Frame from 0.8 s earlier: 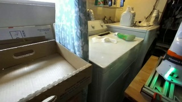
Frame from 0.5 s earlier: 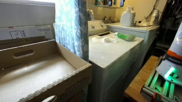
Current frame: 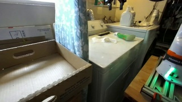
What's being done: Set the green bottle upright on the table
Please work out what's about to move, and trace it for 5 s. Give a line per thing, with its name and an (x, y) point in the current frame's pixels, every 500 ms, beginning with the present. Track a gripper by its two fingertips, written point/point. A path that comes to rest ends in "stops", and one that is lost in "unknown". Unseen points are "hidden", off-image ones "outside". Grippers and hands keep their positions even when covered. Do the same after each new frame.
green spray bottle: (125, 37) (125, 37) (125, 37) (125, 37) (125, 37) (125, 37) (125, 37) (125, 37) (122, 35) (120, 32) (118, 30)
gripper: (121, 10)/(111, 10) (118, 20)/(109, 20) (117, 20)/(109, 20) (121, 27)/(113, 28) (121, 31)/(115, 32) (123, 33)/(116, 34) (122, 35)/(116, 36) (119, 36)/(116, 36) (117, 34)/(114, 34) (114, 27)/(111, 28) (113, 25)/(110, 25)

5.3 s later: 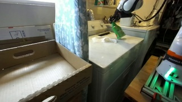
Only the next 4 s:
green spray bottle: (117, 29) (117, 28) (118, 28) (119, 28) (120, 27) stops
gripper: (113, 23)/(110, 24) (114, 21)/(111, 21) (117, 20)/(114, 20) (118, 20)/(115, 20) (121, 21)/(117, 21) (123, 23)/(118, 23) (127, 20)/(122, 20) (132, 13)/(125, 13) (135, 4)/(127, 5)

